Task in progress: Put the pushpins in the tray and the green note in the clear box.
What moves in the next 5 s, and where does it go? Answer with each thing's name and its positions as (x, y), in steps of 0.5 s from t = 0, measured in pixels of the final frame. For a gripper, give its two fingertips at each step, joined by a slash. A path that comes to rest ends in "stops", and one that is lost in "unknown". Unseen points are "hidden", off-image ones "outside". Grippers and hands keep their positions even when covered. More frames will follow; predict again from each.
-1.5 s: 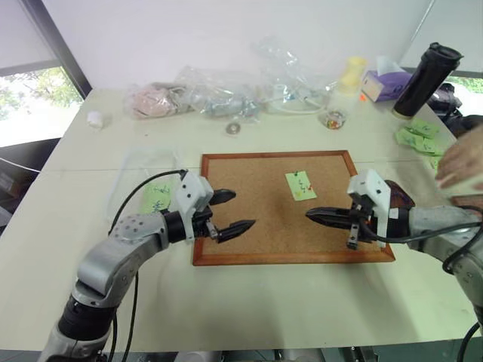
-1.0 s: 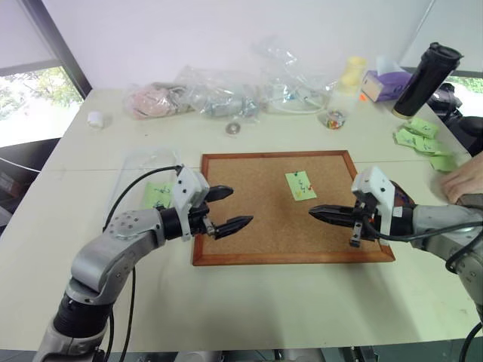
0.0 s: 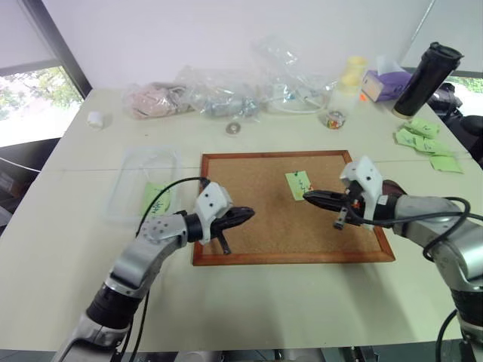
dark green pushpin: (296, 173) (296, 173) (296, 173) (296, 173) (363, 155) (392, 193) hidden hidden hidden hidden hidden
right gripper: (303, 197)/(305, 194) (295, 187)/(301, 183) (288, 177)/(297, 173) (292, 173)/(295, 171) (360, 156)/(363, 154) (389, 194)/(392, 192) (373, 198)/(400, 194) (359, 174)/(388, 167) (300, 187)/(315, 176) (302, 186)/(310, 180) (304, 187)/(310, 183)

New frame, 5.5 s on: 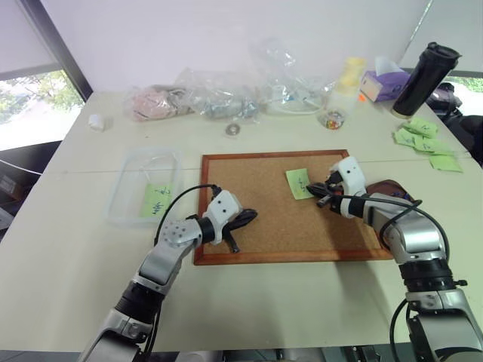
green paper note: (302, 184) (302, 184) (302, 184) (302, 184) (302, 184) (302, 184) (302, 184) (302, 184) (301, 184) (300, 182) (294, 174)
red pushpin: (310, 187) (339, 157) (390, 189) (388, 192) hidden hidden (388, 192) (388, 192) (388, 192) (388, 192) hidden
yellow pushpin: (299, 193) (299, 193) (299, 193) (299, 193) (299, 193) (299, 193) hidden (299, 193) (299, 193) (300, 185) (297, 180)
left gripper: (257, 214)/(254, 211) (259, 215)/(256, 212) (259, 215)/(256, 212) (259, 215)/(256, 212) (259, 215)/(256, 212) (259, 215)/(256, 212) (258, 214)/(255, 211) (258, 214)/(255, 211) (257, 214)/(254, 211) (258, 214)/(255, 211) (245, 213)/(242, 210)
right gripper: (306, 188)/(309, 186) (337, 158)/(340, 155) (389, 189)/(392, 187) (375, 198)/(402, 198) (353, 184)/(369, 180) (303, 185)/(311, 179) (289, 192)/(297, 185) (294, 195)/(301, 190) (296, 195)/(299, 192) (298, 187)/(301, 185) (294, 183)/(297, 180)

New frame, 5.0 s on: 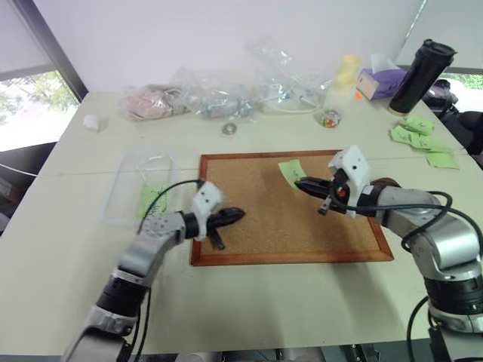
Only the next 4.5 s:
green paper note: (294, 174) (285, 176) (278, 172) (272, 173) (264, 177) (263, 180) (262, 183) (255, 175) (218, 167) (156, 179)
yellow pushpin: (297, 180) (291, 183) (284, 179) (286, 176) (332, 179) (392, 192) (390, 196) hidden hidden hidden
left gripper: (245, 213)/(242, 210) (267, 173)/(250, 161) (275, 158)/(263, 159) (272, 164)/(270, 163) (265, 166)/(262, 164) (266, 169)/(263, 167) (265, 173)/(262, 171) (257, 164)/(254, 162) (215, 151)/(209, 150) (142, 157)/(128, 157)
right gripper: (294, 183)/(297, 180) (288, 187)/(291, 183) (281, 183)/(284, 179) (283, 180)/(286, 175) (330, 182)/(333, 178) (390, 194)/(394, 191) (377, 192)/(389, 187) (332, 190)/(348, 176) (279, 203)/(288, 179) (268, 202)/(276, 177)

